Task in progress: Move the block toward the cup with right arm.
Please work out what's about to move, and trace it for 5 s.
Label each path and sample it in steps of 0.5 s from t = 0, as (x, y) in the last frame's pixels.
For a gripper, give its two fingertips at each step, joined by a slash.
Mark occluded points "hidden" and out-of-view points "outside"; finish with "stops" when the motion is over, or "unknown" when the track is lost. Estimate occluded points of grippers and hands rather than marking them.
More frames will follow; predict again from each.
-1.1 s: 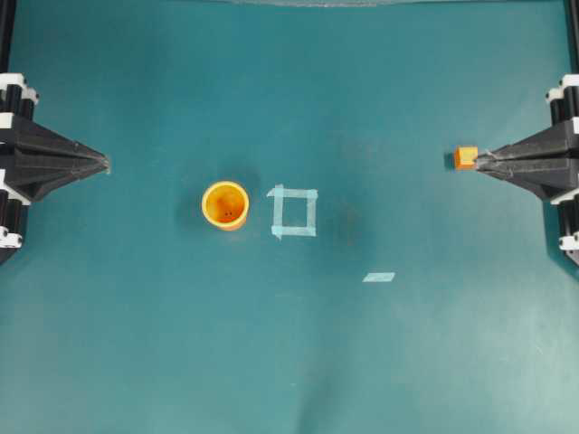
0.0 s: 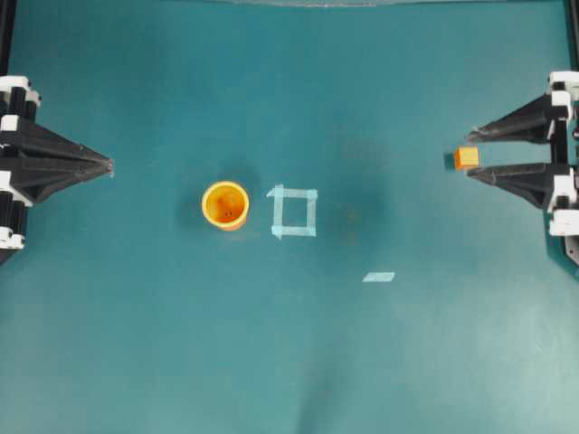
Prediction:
orange block: (466, 158) (466, 158) (466, 158) (466, 158) hidden hidden hidden hidden hidden (364, 83) (304, 87)
robot's right gripper: (473, 185)/(473, 124) (476, 140)/(494, 95) (465, 146)/(499, 122) (452, 154)/(494, 139) (456, 159)/(501, 148) (444, 163)/(489, 152) (443, 161)/(487, 151) (434, 144)/(469, 135) (407, 118)/(438, 97) (367, 104)/(390, 69) (293, 109)/(309, 67)

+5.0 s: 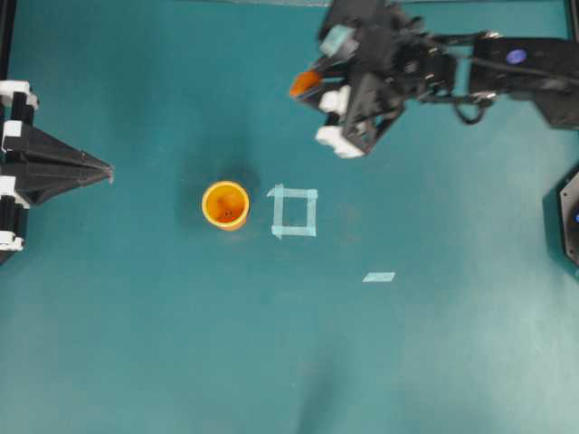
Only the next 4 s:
orange block: (306, 86) (231, 131) (211, 153) (210, 160) stops
robot's right gripper: (295, 109)/(311, 66) (225, 158)/(233, 109) (208, 181)/(213, 131) (207, 187)/(212, 137) stops

